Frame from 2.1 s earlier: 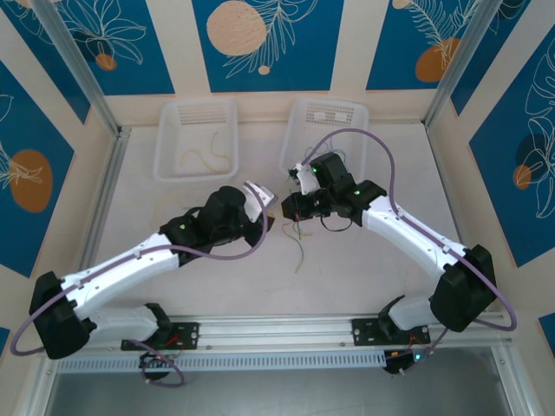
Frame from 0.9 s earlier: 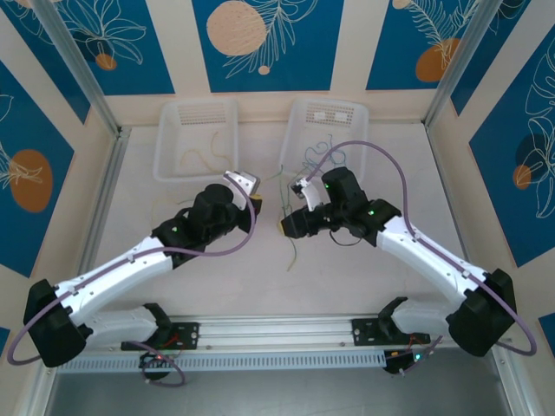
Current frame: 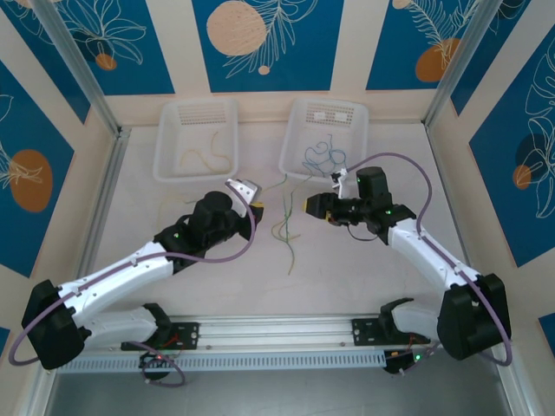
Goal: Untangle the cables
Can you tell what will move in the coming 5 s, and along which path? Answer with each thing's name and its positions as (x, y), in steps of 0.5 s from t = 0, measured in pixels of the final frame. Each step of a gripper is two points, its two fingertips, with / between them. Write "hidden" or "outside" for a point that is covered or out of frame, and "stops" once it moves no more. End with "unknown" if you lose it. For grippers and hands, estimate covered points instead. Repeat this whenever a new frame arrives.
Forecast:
long yellow-green cable: (245, 196) (245, 195) (245, 196) (243, 196) (242, 197) (242, 198) (248, 197) (252, 197) (254, 196) (257, 199) (257, 200)
short yellow-green cable: (285, 240) (285, 241) (285, 239) (295, 235) (317, 230) (317, 234) (299, 243) (292, 250) (282, 256) (275, 260) (272, 262)
robot's left gripper: (260, 205)/(261, 206) (261, 205)/(261, 206) (261, 205)/(262, 206) (251, 203)/(252, 203) (235, 202)/(235, 202) (211, 204)/(212, 204) (229, 202)/(230, 202) (240, 202)/(241, 202) (261, 193)/(268, 196) (269, 193)/(280, 197) (274, 193)/(275, 193)
robot's right gripper: (302, 208)/(311, 211) (290, 205)/(297, 208) (287, 200)/(287, 200) (304, 195)/(304, 195) (337, 200)/(337, 200) (348, 203)/(348, 203) (304, 212)/(308, 213) (300, 210)/(302, 210) (278, 217)/(278, 217) (272, 218)/(272, 218) (265, 221)/(265, 221)

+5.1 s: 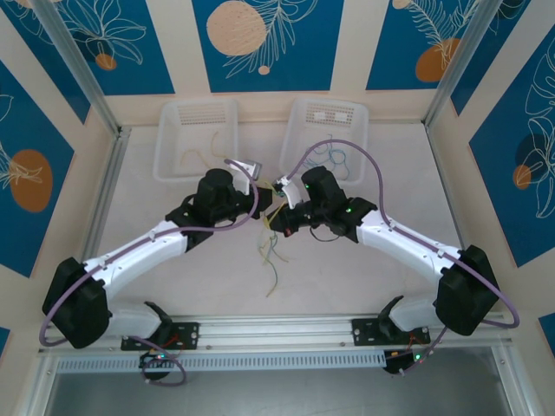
short yellow-green cable: (271, 263) (271, 260) (272, 259) (270, 260) (276, 258) (302, 252) (279, 241) (278, 259) (283, 268) (277, 260) (281, 244)
robot's left gripper: (274, 193)/(274, 193) (272, 190)/(272, 191) (272, 192)/(272, 192) (273, 192)/(273, 193) (269, 193)/(269, 194) (265, 192)/(266, 192) (254, 198)/(255, 198) (251, 199)/(251, 199) (251, 200)/(252, 200) (253, 197)/(254, 198) (255, 195)/(255, 196)
robot's right gripper: (265, 221)/(265, 221) (284, 221)/(295, 213) (289, 255)/(298, 241) (269, 245)/(276, 232) (277, 231)/(277, 231) (310, 221)/(310, 221) (343, 207)/(343, 207) (314, 224)/(315, 224) (287, 247)/(296, 235) (275, 261)/(285, 245) (258, 244)/(266, 234)

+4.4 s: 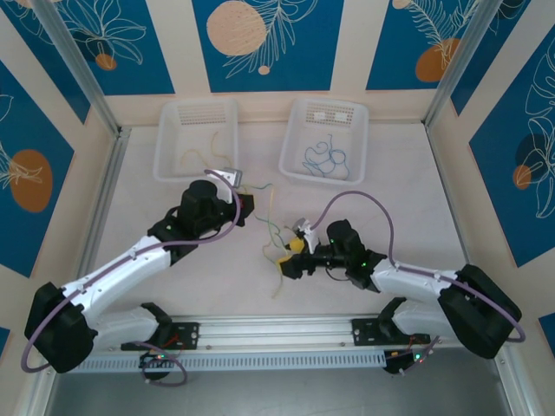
long yellow-green cable: (251, 204) (250, 200) (247, 197) (241, 197) (239, 199) (238, 199) (234, 203) (230, 207) (230, 209) (239, 211) (247, 212)
short yellow-green cable: (277, 263) (280, 248) (286, 232) (301, 223) (305, 213) (285, 190) (255, 162) (226, 134) (207, 124) (206, 139) (204, 154)
robot's left gripper: (252, 197)/(253, 197) (255, 196)/(255, 196) (250, 193)/(251, 193) (234, 194)/(235, 194) (238, 194)/(238, 194) (227, 169)/(228, 169) (226, 175)/(227, 175) (221, 200)/(221, 200) (225, 197)/(225, 197) (227, 196)/(227, 196) (231, 197)/(232, 197)
robot's right gripper: (276, 262)/(286, 247) (259, 250)/(268, 236) (266, 230)/(266, 229) (312, 227)/(313, 227) (310, 229)/(310, 229) (300, 214)/(300, 213) (289, 182)/(289, 181) (233, 133)/(233, 133) (212, 142)/(213, 142) (208, 154)/(221, 153) (227, 134)/(239, 132)

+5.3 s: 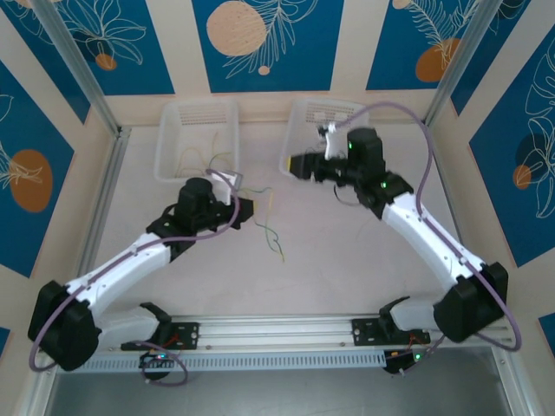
long yellow-green cable: (251, 213) (273, 222) (283, 231) (287, 236) (286, 236) (274, 229) (264, 217) (263, 213) (263, 221) (252, 224) (225, 226)
robot's left gripper: (255, 204)/(255, 204) (269, 206)/(283, 212) (233, 198)/(260, 208) (251, 221)/(275, 237) (277, 232)/(290, 246) (275, 221)/(275, 221) (264, 201)/(264, 201) (269, 170)/(269, 171) (266, 164)/(266, 164) (252, 163)/(252, 164) (226, 179)/(226, 179)
robot's right gripper: (286, 161)/(298, 159) (312, 217)/(326, 213) (319, 215)/(336, 216) (313, 218)/(328, 220) (314, 223)/(314, 223) (318, 210)/(318, 210) (289, 210)/(289, 210) (265, 194)/(265, 194) (255, 214)/(255, 214) (254, 217)/(261, 214) (287, 202)/(299, 195)

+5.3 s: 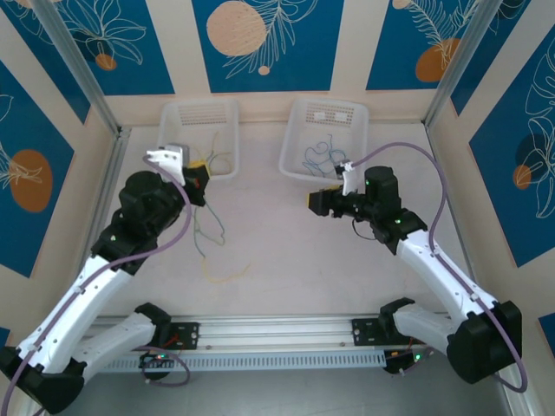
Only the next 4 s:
long yellow-green cable: (208, 222) (194, 164) (195, 146) (200, 140) (200, 143) stops
robot's left gripper: (204, 164)/(204, 164) (189, 96)/(190, 96) (198, 62)/(198, 62) (200, 76)/(200, 76) (204, 88)/(204, 88) (196, 91)/(211, 91) (156, 132)/(189, 132) (147, 221)/(179, 218) (156, 211)/(187, 209)
robot's right gripper: (307, 196)/(320, 192) (305, 205)/(317, 203) (308, 211)/(320, 209) (310, 214)/(323, 212) (310, 215)/(323, 213) (310, 215)/(323, 213) (327, 189)/(352, 189) (366, 198)/(396, 205) (354, 200)/(383, 201)

